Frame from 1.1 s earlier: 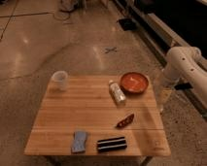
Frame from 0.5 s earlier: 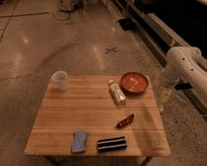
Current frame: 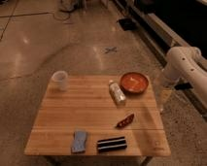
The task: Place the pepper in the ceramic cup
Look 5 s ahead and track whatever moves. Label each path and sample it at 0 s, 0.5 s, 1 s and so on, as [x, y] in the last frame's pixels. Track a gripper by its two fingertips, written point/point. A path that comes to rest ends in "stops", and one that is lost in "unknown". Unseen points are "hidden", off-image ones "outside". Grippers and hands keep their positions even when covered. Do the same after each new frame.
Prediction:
dark red chili pepper: [125, 121] [125, 121] [125, 121] [125, 121] [125, 121] [125, 121] [125, 121] [125, 122] [125, 120] [126, 113] [125, 109]
robot's right gripper: [158, 101]/[152, 83] [158, 101]/[152, 83] [158, 101]/[152, 83] [153, 107]/[145, 88] [145, 122]/[133, 104] [139, 124]/[124, 108] [133, 124]/[122, 112] [128, 121]/[125, 118] [128, 117]/[127, 116] [129, 109]/[128, 108] [128, 107]/[127, 106]

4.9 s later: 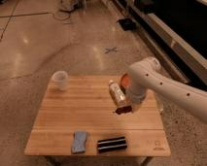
dark red chili pepper: [125, 109] [125, 109] [110, 98] [94, 84] [83, 74] [76, 70] [74, 67] [73, 65] [71, 64] [67, 67] [64, 69]
robot's right gripper: [128, 107]/[127, 106] [127, 106]/[126, 105] [111, 94]/[109, 93] [96, 81]/[95, 80] [84, 71]/[83, 70] [77, 66]/[76, 65] [77, 66]/[76, 65] [76, 63]/[75, 62] [73, 60]/[72, 59] [70, 63]/[69, 62] [67, 64]/[66, 64]

